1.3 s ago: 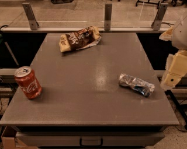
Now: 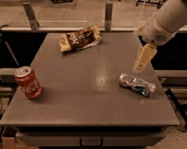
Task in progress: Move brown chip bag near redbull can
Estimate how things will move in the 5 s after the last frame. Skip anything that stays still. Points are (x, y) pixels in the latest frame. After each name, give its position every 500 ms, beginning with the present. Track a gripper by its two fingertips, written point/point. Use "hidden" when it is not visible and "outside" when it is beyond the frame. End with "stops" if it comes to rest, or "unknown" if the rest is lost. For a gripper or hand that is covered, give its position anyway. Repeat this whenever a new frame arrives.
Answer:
brown chip bag: (80, 39) (80, 39) (80, 39) (80, 39) (80, 39) (80, 39) (80, 39) (79, 39) (80, 40) (81, 40) (84, 42)
robot gripper: (136, 71)/(134, 33) (124, 65)/(124, 29) (115, 61)/(117, 27) (103, 56)/(107, 26) (92, 52)/(98, 28) (88, 49)/(94, 29) (86, 47)/(92, 30) (86, 45)/(90, 32) (90, 41)/(91, 35) (91, 38)/(92, 33) (95, 37)/(96, 32)

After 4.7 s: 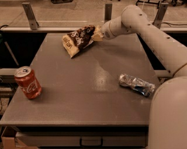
brown chip bag: (81, 40) (85, 42) (91, 45) (97, 48) (101, 51) (105, 54) (111, 57) (116, 59) (118, 61) (117, 62) (118, 63)
robot gripper: (92, 38)/(93, 33) (96, 37)/(98, 32) (102, 38)/(104, 33) (109, 41)/(110, 36) (114, 46)/(115, 40) (118, 50)/(121, 44) (125, 53)/(127, 47) (130, 56)/(133, 50) (132, 58)/(135, 52) (132, 64)/(137, 50) (134, 68)/(141, 48)

